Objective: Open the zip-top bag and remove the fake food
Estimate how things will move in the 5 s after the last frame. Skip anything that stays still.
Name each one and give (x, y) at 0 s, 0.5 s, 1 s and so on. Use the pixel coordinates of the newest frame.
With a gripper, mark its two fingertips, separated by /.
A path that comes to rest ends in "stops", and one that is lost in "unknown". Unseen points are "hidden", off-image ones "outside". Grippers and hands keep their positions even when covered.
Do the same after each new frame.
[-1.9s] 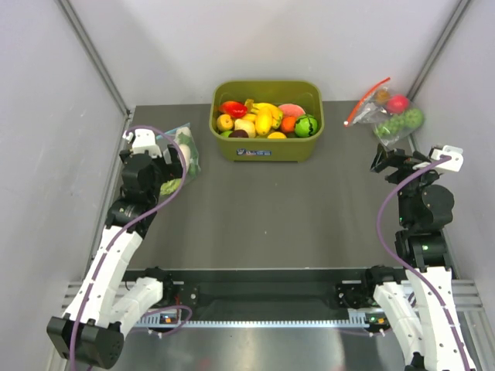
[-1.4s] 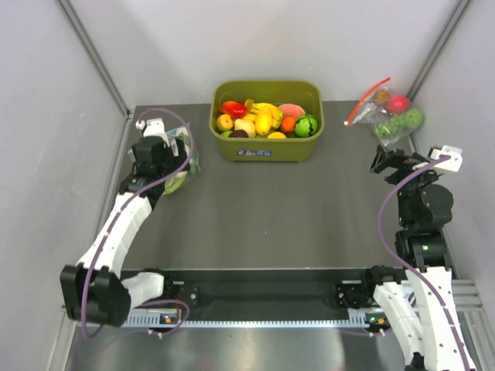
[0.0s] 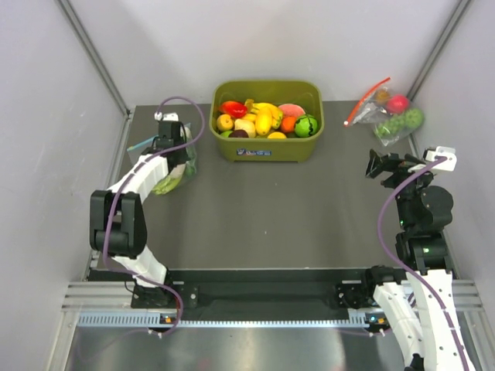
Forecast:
clear zip-top bag with blue seal: (167, 158) (167, 158) (166, 158) (170, 164) (187, 187) (205, 209) (231, 218) (254, 224) (256, 225) (256, 224) (258, 220)
white toy radish: (179, 162) (180, 162) hidden hidden (202, 191) (222, 210) (253, 217) (274, 220) (274, 220) (274, 220) (277, 216)
green and white toy celery: (173, 164) (175, 164) (175, 164) (181, 170) (196, 190) (216, 209) (245, 218) (268, 223) (268, 224) (268, 223) (270, 219)
robot's left gripper: (180, 158)/(180, 158) (164, 157)/(187, 153) (170, 167)/(185, 165) (184, 175)/(184, 175) (205, 193)/(205, 193) (223, 210)/(223, 210) (266, 214)/(266, 214) (281, 217)/(294, 225) (236, 189)/(261, 196) (201, 204)/(228, 200) (201, 206)/(226, 201)
robot's right gripper: (374, 148)/(406, 154) (368, 149)/(399, 153) (367, 149)/(398, 153) (364, 150)/(395, 153) (356, 152)/(386, 153) (325, 164)/(348, 160) (293, 194)/(312, 188) (302, 194)/(324, 188) (287, 199)/(307, 191) (270, 209)/(284, 201) (282, 200)/(282, 200)

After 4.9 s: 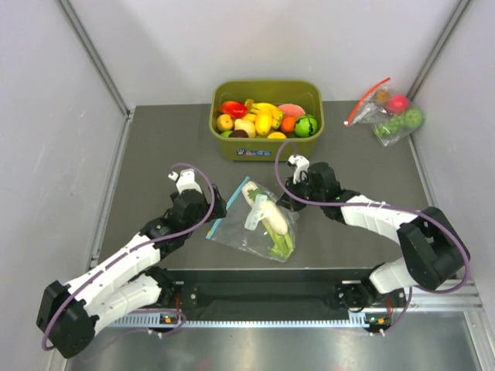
clear zip-top bag with blue seal: (256, 221) (274, 214) (279, 212) (279, 210) (277, 210) (272, 211) (271, 214) (265, 227) (265, 227) (261, 233) (265, 227)
white toy radish: (275, 217) (289, 212) (294, 211) (292, 210) (286, 212) (278, 220) (278, 226) (271, 240) (270, 241) stops
green and white toy celery: (268, 220) (281, 215) (285, 214) (283, 213) (276, 213) (270, 215) (268, 217) (262, 231) (261, 231) (258, 235) (262, 230)
robot's left gripper: (199, 207)/(224, 202) (213, 209)/(236, 204) (224, 213)/(242, 208) (242, 211)/(242, 211) (253, 186)/(253, 186) (271, 176)/(271, 176) (270, 187)/(270, 187) (268, 197)/(268, 197) (268, 198)/(268, 198) stops
robot's right gripper: (277, 202)/(277, 202) (299, 197)/(299, 197) (303, 198)/(303, 198) (304, 198)/(304, 198) (301, 189)/(321, 182) (290, 185)/(304, 165) (286, 189)/(292, 161) (283, 189)/(280, 162) (281, 192)/(274, 172) (273, 204)/(266, 185) (270, 195)/(266, 184)

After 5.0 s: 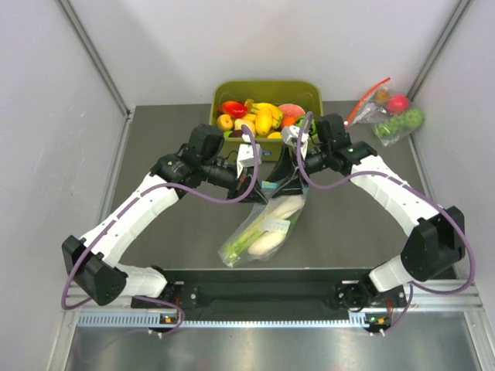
clear zip-top bag with blue seal: (265, 227) (260, 231) (255, 231) (257, 228) (267, 219) (281, 210) (281, 210) (279, 212) stops
white toy radish: (268, 242) (259, 250) (254, 248) (255, 246) (269, 237) (288, 224) (288, 224) (287, 224) (286, 225) (284, 226) (281, 227)
green and white toy celery: (262, 230) (259, 235) (254, 234) (256, 233) (267, 223) (282, 212) (282, 212) (280, 213) stops
robot's left gripper: (268, 202)/(268, 202) (260, 183)/(263, 198) (268, 186)/(270, 200) (271, 193)/(272, 200) (273, 188)/(273, 188) (272, 190)/(272, 190) (270, 188)/(270, 188) (270, 188)/(270, 188) stops
robot's right gripper: (270, 195)/(266, 184) (272, 203)/(272, 203) (272, 206)/(272, 206) (272, 204)/(272, 204) (277, 190)/(277, 190) (299, 153)/(299, 149) (289, 165)/(297, 145) (273, 176)/(274, 163) (266, 183)/(266, 174) (266, 182)/(266, 180) (266, 180)/(266, 179)

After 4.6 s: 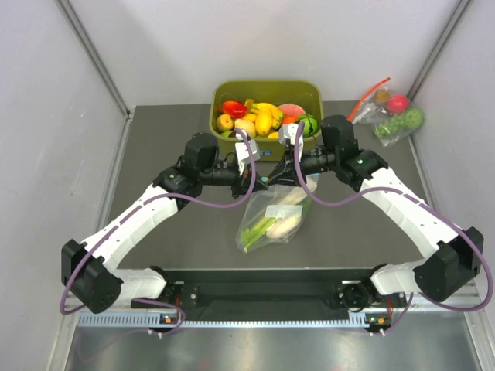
clear zip-top bag with blue seal: (276, 212) (276, 210) (275, 208) (278, 201) (278, 190) (270, 185) (266, 185) (266, 186) (268, 187) stops
white toy radish: (284, 226) (280, 227) (277, 228) (279, 221) (281, 210) (274, 205) (269, 204) stops
green and white toy celery: (278, 214) (277, 214) (276, 214) (278, 207) (279, 196) (272, 190) (268, 190) (268, 191) stops
robot's left gripper: (268, 187)/(268, 187) (267, 184)/(267, 184) (266, 178)/(266, 178) (259, 170)/(259, 170) (248, 162)/(248, 162) (231, 156)/(231, 156) (231, 161)/(231, 161) (236, 162)/(236, 162) (238, 163)/(238, 163) (239, 164)/(239, 164) (242, 165)/(243, 167)
robot's right gripper: (266, 181)/(266, 181) (267, 179)/(267, 179) (278, 178)/(278, 177) (285, 175)/(285, 174) (297, 170)/(297, 170) (306, 174)/(306, 173) (308, 181)/(313, 177) (297, 169)/(312, 155) (288, 168)/(299, 156) (281, 173)/(290, 162) (279, 169)/(279, 169)

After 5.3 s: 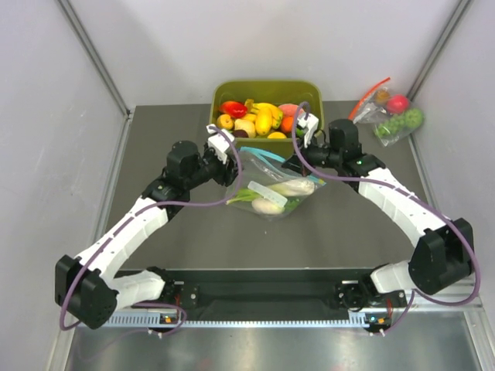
clear zip-top bag with blue seal: (271, 182) (289, 172) (287, 181) (285, 178) (286, 178) (288, 181) (286, 184) (275, 181) (278, 191) (276, 194) (276, 195)
white toy radish: (270, 206) (286, 186) (282, 196) (283, 196) (283, 196) (283, 196) (278, 198) (259, 196) (260, 201) stops
green and white toy celery: (272, 191) (294, 176) (291, 186) (290, 184) (291, 184) (292, 186) (290, 187) (278, 190) (278, 199) (277, 202) (277, 204)
robot's left gripper: (231, 156)/(243, 167) (263, 154)/(278, 162) (262, 167)/(277, 172) (243, 176)/(260, 179) (255, 172)/(272, 174) (260, 170)/(277, 171) (267, 175)/(267, 175) (257, 164)/(257, 164) (265, 181)/(265, 181) (267, 179)/(267, 179) (269, 180)/(269, 180)
robot's right gripper: (281, 165)/(281, 165) (287, 154)/(287, 154) (288, 161)/(288, 161) (288, 161)/(288, 161) (287, 163)/(287, 163) (287, 168)/(287, 168) (294, 164)/(294, 164) (301, 160)/(301, 160) (304, 179)/(316, 173) (290, 186)/(298, 177) (279, 195)/(287, 189)

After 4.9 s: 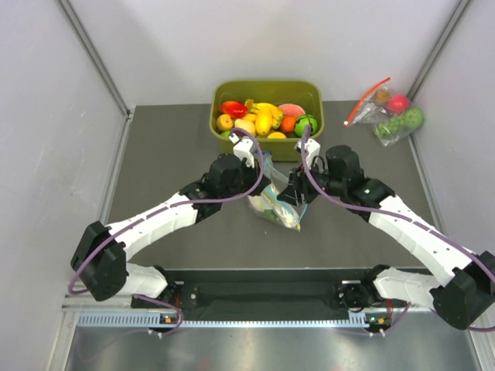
clear zip-top bag with blue seal: (276, 196) (275, 194) (273, 198) (270, 201) (267, 202) stops
white toy radish: (259, 202) (258, 204) (255, 207) (252, 206) (249, 196) (247, 191) (248, 190) (249, 190) (250, 190) (252, 192) (255, 190)
green and white toy celery: (277, 205) (276, 201) (274, 207) (270, 208) (264, 204) (261, 201) stops
robot's left gripper: (269, 180)/(269, 180) (270, 181)/(270, 181) (276, 187)/(276, 187) (281, 190)/(281, 190) (282, 196)/(282, 196) (282, 198)/(285, 199) (249, 186)/(269, 193) (237, 207)/(255, 209) (251, 214)/(262, 214) (258, 219)/(258, 219) (258, 219)/(258, 219)
robot's right gripper: (278, 196)/(286, 190) (285, 198)/(295, 194) (282, 204)/(291, 199) (280, 215)/(289, 209) (275, 227)/(287, 221) (273, 229)/(276, 228) (272, 229)/(275, 228) (273, 228)/(275, 227) (272, 228)/(276, 227) (267, 229)/(276, 225) (265, 230)/(269, 229)

